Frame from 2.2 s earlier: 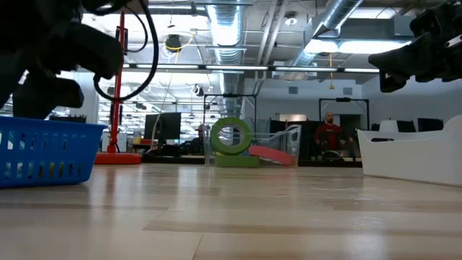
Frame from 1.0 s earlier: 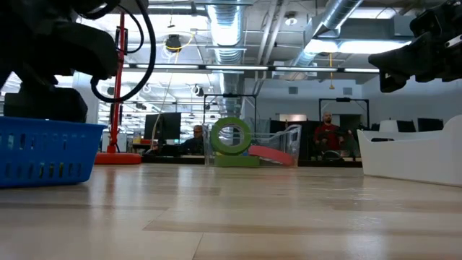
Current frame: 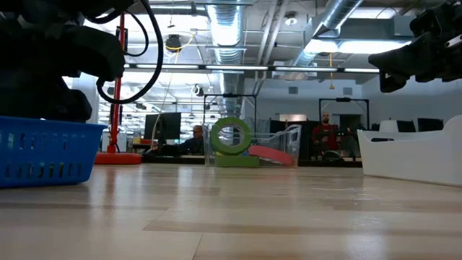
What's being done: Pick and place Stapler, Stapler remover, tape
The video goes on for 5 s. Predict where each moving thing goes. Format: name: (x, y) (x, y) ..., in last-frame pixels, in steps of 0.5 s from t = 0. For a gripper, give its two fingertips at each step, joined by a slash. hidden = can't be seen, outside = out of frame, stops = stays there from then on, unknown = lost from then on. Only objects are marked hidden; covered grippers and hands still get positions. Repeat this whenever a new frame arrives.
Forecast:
teal stapler remover: hidden hidden hidden hidden (25, 110) (61, 81) (106, 76) (163, 76) (208, 70) (238, 60) (251, 50)
robot's left gripper: (9, 135)/outside (6, 140)/outside (5, 133)/(5, 132) outside (36, 93)/(36, 93) (46, 60)/(46, 60) (112, 57)/(112, 57) (157, 57)/(157, 57) (202, 54)/(202, 54) (233, 40)/(233, 40) (243, 32)/(243, 32)

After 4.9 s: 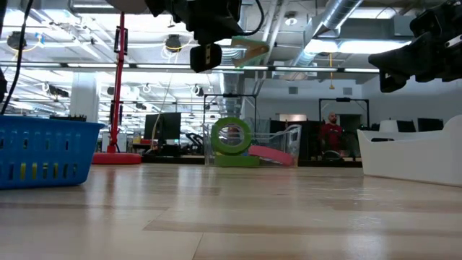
teal stapler remover: (250, 52) (257, 44) (263, 38) (265, 35) (265, 34) (265, 32) (265, 30) (264, 28) (257, 25) (256, 23) (261, 19)
robot's left gripper: (241, 34)/(241, 34) (250, 25)/(250, 25) (253, 21)/(253, 21) (253, 19)/(253, 19) (254, 18)/(254, 18) (254, 18)/(254, 18) (254, 16)/(254, 16) (255, 14)/(255, 14) (257, 11)/(257, 11) (258, 8)/(258, 8) (261, 3)/(261, 3)
robot's right gripper: (369, 61)/(369, 61) (369, 61)/(369, 61) (369, 61)/(369, 61) (369, 61)/(369, 61) outside outside outside outside outside/(316, 8) (318, 2)/(303, 16) (292, 23)/(284, 29)

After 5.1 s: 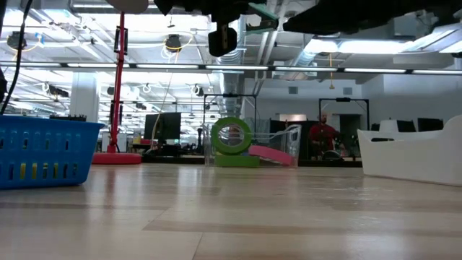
teal stapler remover: (262, 18) (264, 16) (266, 15) (267, 14) (267, 14) (269, 8) (319, 36) (368, 64) (417, 92) (432, 95) (446, 98)
robot's left gripper: (262, 2)/(262, 2) outside outside outside outside outside outside outside outside outside outside
robot's right gripper: (288, 25)/(283, 28) (267, 21)/(270, 22) (261, 26)/(273, 24) (269, 22)/(272, 22) (269, 22)/(271, 22) (271, 17)/(273, 16) (302, 30)/(302, 30) (352, 64)/(352, 65) (419, 89)/(417, 89) outside outside

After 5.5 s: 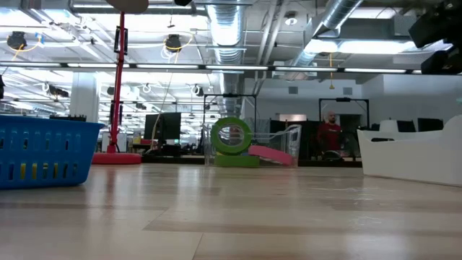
robot's right gripper: outside outside (461, 72)/(451, 79) (369, 33)/(369, 33) (327, 28)/(327, 28) (321, 38)/(321, 38) (344, 68)/(344, 68) (356, 73)/(356, 73) (360, 69)/(359, 69) (363, 68)/(363, 68) (365, 63)/(365, 63)

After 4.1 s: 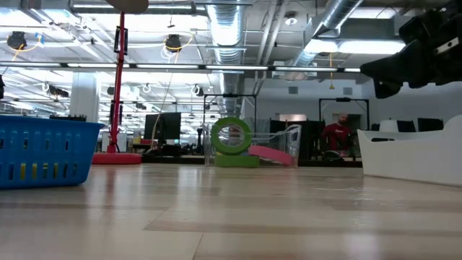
robot's left gripper: outside outside outside outside outside outside outside outside (114, 9)/(112, 6) (117, 22)/(115, 20) (119, 47)/(117, 45)

